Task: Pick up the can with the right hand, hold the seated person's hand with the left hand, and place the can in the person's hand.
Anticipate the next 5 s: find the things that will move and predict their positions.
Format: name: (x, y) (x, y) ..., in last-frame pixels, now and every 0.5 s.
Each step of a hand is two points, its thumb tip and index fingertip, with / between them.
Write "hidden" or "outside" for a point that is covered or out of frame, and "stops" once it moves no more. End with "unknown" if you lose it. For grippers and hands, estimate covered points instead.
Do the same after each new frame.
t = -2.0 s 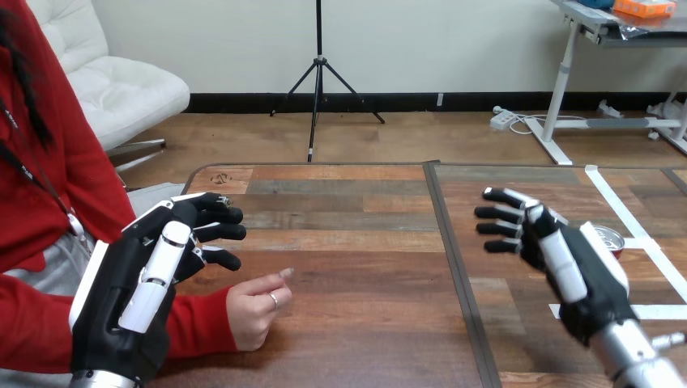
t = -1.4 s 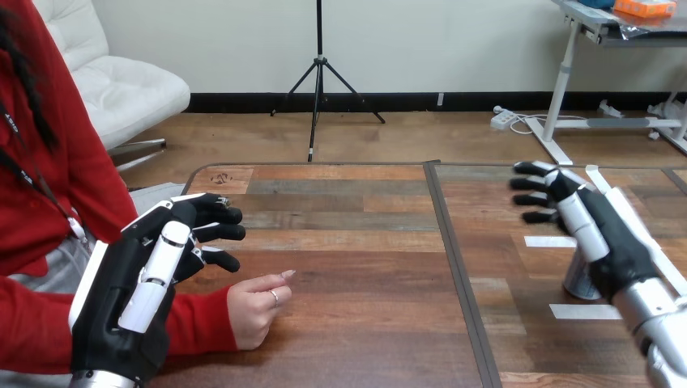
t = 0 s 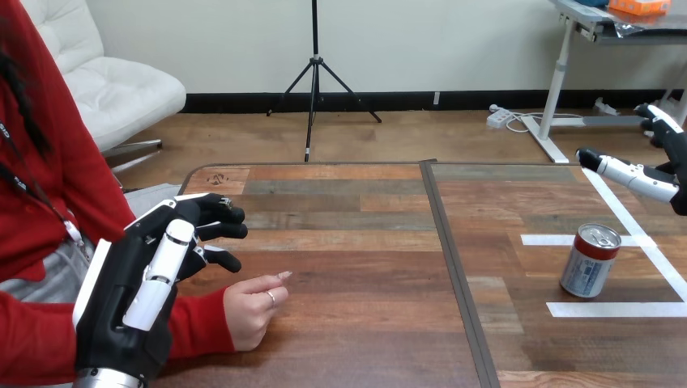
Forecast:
right robot hand: (580, 155)/(639, 109) (582, 203)/(643, 150) (584, 229)/(643, 177) (581, 244)/(638, 197) (567, 255)/(622, 214) (553, 260)/(607, 224) (546, 255)/(599, 221) (540, 252)/(586, 217) (538, 254)/(571, 214) (546, 254)/(566, 218) (547, 253)/(565, 226)

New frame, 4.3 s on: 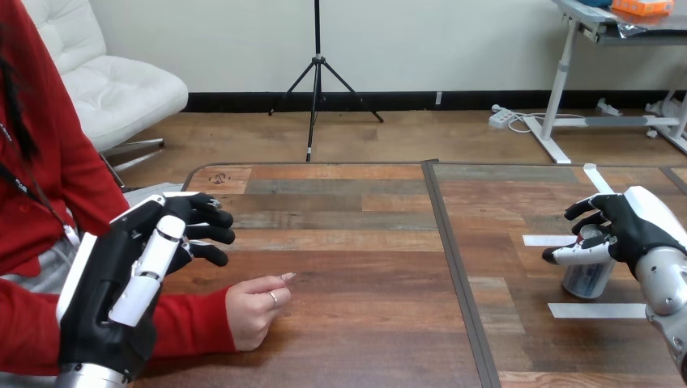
left robot hand: (179, 204)/(229, 218) (176, 200)/(227, 215) (177, 196)/(227, 213) (178, 194)/(228, 212) (178, 194)/(229, 212) (178, 193)/(229, 212) (176, 192)/(227, 212) (176, 192)/(227, 212) stops
right robot hand: (544, 255)/(567, 214) (547, 252)/(565, 224) (546, 255)/(565, 228) (544, 259)/(564, 233) (541, 265)/(562, 236) (538, 268)/(563, 237) (539, 267)/(569, 234) (548, 262)/(579, 229) (558, 260)/(586, 222) (564, 260)/(589, 219) (563, 265)/(587, 223)

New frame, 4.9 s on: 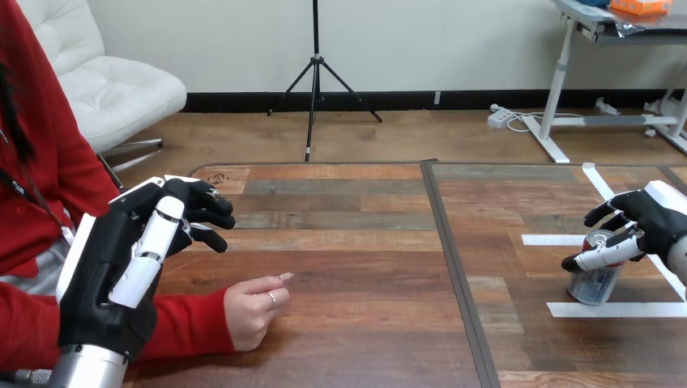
right robot hand: (564, 264)/(587, 222) (562, 268)/(585, 226) (561, 274)/(584, 230) (564, 282)/(590, 235) (564, 284)/(591, 235) (567, 282)/(584, 236) (570, 270)/(584, 236) (570, 263)/(588, 234) (570, 260)/(590, 233) (570, 260)/(590, 233) (567, 256)/(588, 227)

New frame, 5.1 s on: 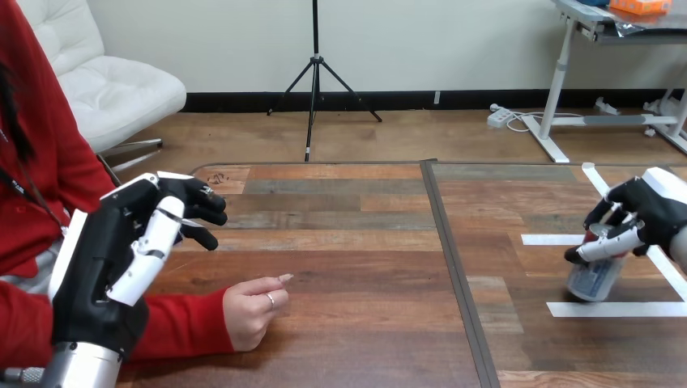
silver and red can: (598, 263) (585, 249) (568, 227) (561, 219) (555, 218) (554, 217) stops
left robot hand: (175, 185)/(223, 205) (191, 185)/(232, 207) (220, 208)/(245, 212) (252, 247)/(256, 225) (269, 314)/(265, 241) (280, 354)/(284, 258) (276, 361)/(288, 262) (260, 356)/(273, 259) (245, 353)/(251, 258) (230, 358)/(232, 262) (219, 369)/(227, 273)
right robot hand: (567, 255)/(587, 225) (556, 243)/(573, 211) (540, 223)/(556, 190) (533, 217)/(546, 182) (527, 215)/(540, 182) (526, 215)/(539, 181) stops
person's hand: (291, 277)/(288, 293) (291, 274)/(288, 292) (290, 274)/(287, 292) (292, 275)/(288, 292) (292, 277)/(288, 294) (293, 278)/(289, 295) (294, 279)/(289, 296) (293, 279)/(289, 296) (295, 280)/(290, 297) (299, 282)/(292, 300) (307, 288)/(297, 305)

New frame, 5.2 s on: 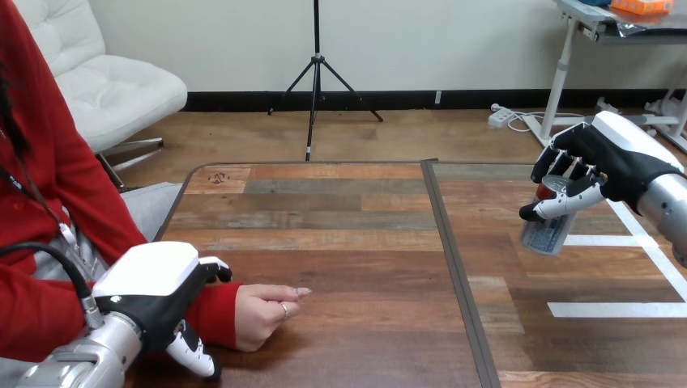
left robot hand: (216, 374)/(227, 278) (217, 379)/(227, 282) (218, 374)/(229, 283) (220, 368)/(230, 284) (225, 359)/(229, 281) (229, 351)/(228, 278) (230, 348)/(227, 278) (231, 347)/(226, 279) (233, 344)/(225, 278) (236, 336)/(228, 271) (240, 325)/(230, 259)
person's hand: (310, 290)/(299, 307) (316, 296)/(304, 311) (321, 300)/(308, 315) (325, 304)/(313, 318) (330, 304)/(316, 318) (329, 302)/(317, 315) (328, 299)/(316, 313) (326, 295)/(316, 310) (326, 289)/(316, 304) (327, 279)/(320, 294) (329, 261)/(336, 281)

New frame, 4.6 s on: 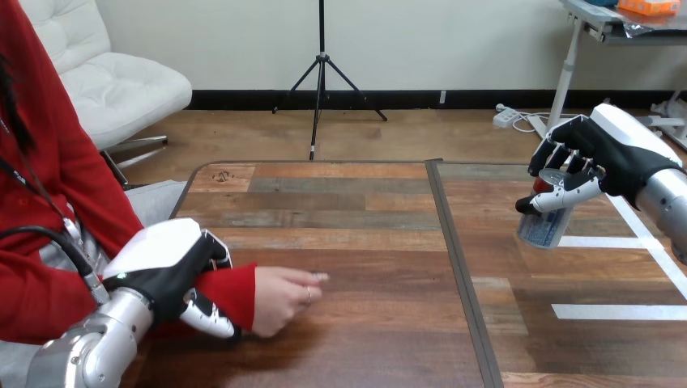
silver and red can: (547, 208) (544, 206) (531, 206) (512, 209) (493, 212) (475, 214) (457, 216) (439, 217) (419, 220) (399, 224) (383, 228)
left robot hand: (237, 334)/(229, 270) (240, 322)/(231, 256) (244, 317)/(234, 251) (248, 318)/(238, 252) (253, 318)/(241, 253) (261, 316)/(248, 251) (271, 312)/(257, 247) (281, 308)/(267, 244) (293, 300)/(278, 236) (304, 291)/(288, 227) (307, 287)/(290, 224)
right robot hand: (517, 206)/(532, 173) (514, 202)/(529, 168) (502, 202)/(516, 169) (483, 205)/(497, 172) (465, 208)/(479, 176) (447, 210)/(461, 179) (431, 211)/(444, 180) (414, 213)/(426, 182) (394, 216)/(406, 185) (374, 220)/(384, 189) (356, 224)/(366, 195)
person's hand: (327, 277)/(321, 292) (329, 257)/(339, 279) (330, 246)/(354, 277) (330, 242)/(365, 283) (330, 238)/(376, 289) (335, 235)/(386, 288) (344, 231)/(395, 281) (352, 227)/(403, 275) (360, 217)/(414, 262) (365, 205)/(424, 247) (360, 199)/(424, 237)

